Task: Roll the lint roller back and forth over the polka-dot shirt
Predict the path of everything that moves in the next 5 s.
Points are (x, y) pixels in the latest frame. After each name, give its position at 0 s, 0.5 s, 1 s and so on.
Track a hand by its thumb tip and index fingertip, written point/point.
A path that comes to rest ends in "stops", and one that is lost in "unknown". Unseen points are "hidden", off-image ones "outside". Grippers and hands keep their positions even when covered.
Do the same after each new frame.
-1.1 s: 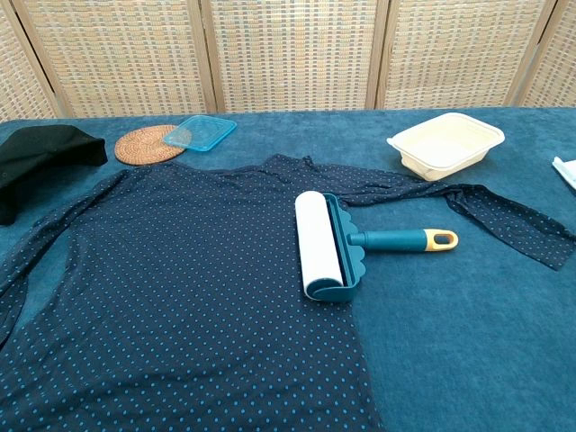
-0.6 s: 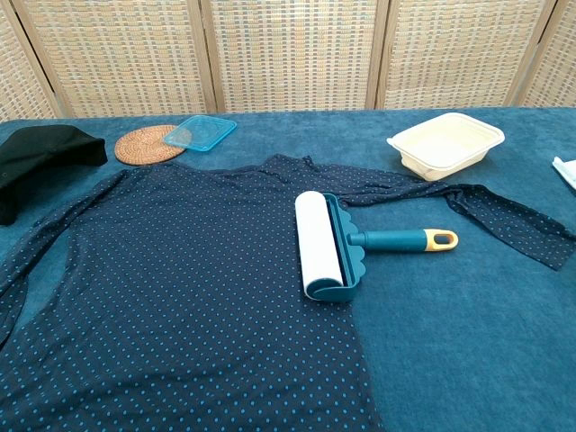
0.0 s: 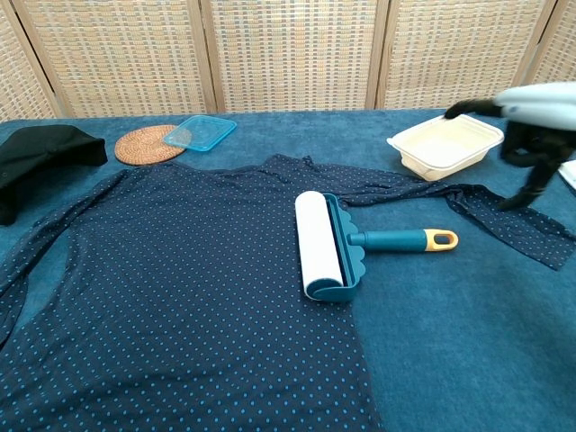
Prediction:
teal lint roller: (348, 244) (348, 244) (348, 244) (348, 244) (346, 239) (328, 219) (299, 201) (290, 226) (269, 247) (250, 284) (276, 268)
five-fingered robot hand: (501, 206)/(446, 116) (415, 246)/(385, 201) (412, 257)/(392, 222) (399, 258)/(380, 227) (390, 250)/(373, 225) (375, 211)/(357, 194) (338, 168)/(317, 161) (322, 188)/(301, 182) (301, 209)/(280, 202) (282, 247)/(261, 239) (308, 235)/(287, 226)

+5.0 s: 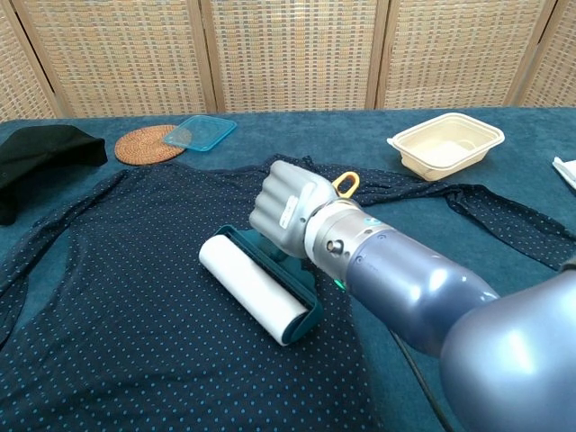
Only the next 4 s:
teal lint roller: (276, 268) (332, 227) (288, 261) (265, 286) (260, 301) (325, 242) (334, 240) (328, 246) (328, 246)
five-fingered robot hand: (308, 235)/(287, 226) (362, 199)/(342, 190) (320, 237)/(300, 228) (299, 263)/(277, 253) (293, 276)/(273, 266) (354, 218)/(334, 208) (369, 206)/(333, 184) (411, 179)/(344, 125) (471, 159)/(391, 78)

